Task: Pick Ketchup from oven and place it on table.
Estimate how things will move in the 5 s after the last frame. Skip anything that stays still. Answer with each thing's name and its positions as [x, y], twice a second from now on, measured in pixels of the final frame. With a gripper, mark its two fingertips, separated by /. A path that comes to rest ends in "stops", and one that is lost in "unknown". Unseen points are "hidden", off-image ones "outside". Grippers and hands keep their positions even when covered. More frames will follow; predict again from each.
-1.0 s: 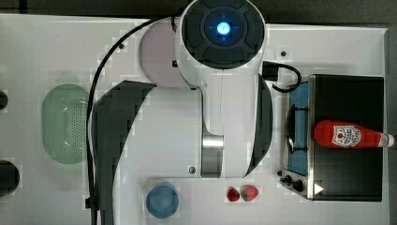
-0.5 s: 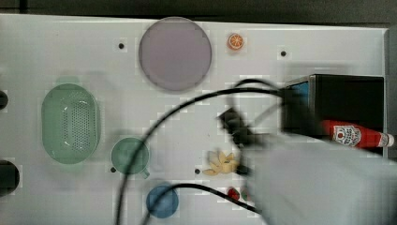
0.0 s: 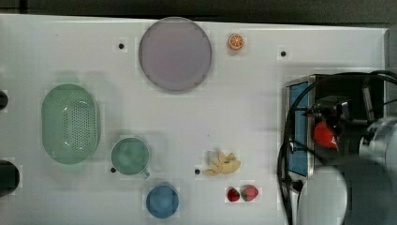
red ketchup bottle: [351, 135] [351, 135] [351, 135] [345, 127] [331, 108] [317, 89] hidden hidden [227, 104] hidden hidden
gripper: [332, 158]/[320, 115] [378, 162]/[376, 124] [358, 154]/[360, 121] [351, 154]/[353, 128] [355, 145]/[355, 122] [343, 123]/[337, 93] [230, 94]/[213, 69] [211, 125]/[196, 107] [218, 139]/[207, 125] [219, 137]/[204, 117] [222, 113]/[204, 88]

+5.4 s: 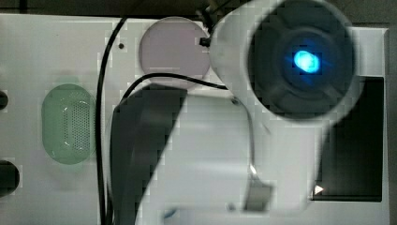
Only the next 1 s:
gripper: [243, 65]/[216, 23] [235, 107]/[211, 73] [225, 106]/[200, 72]

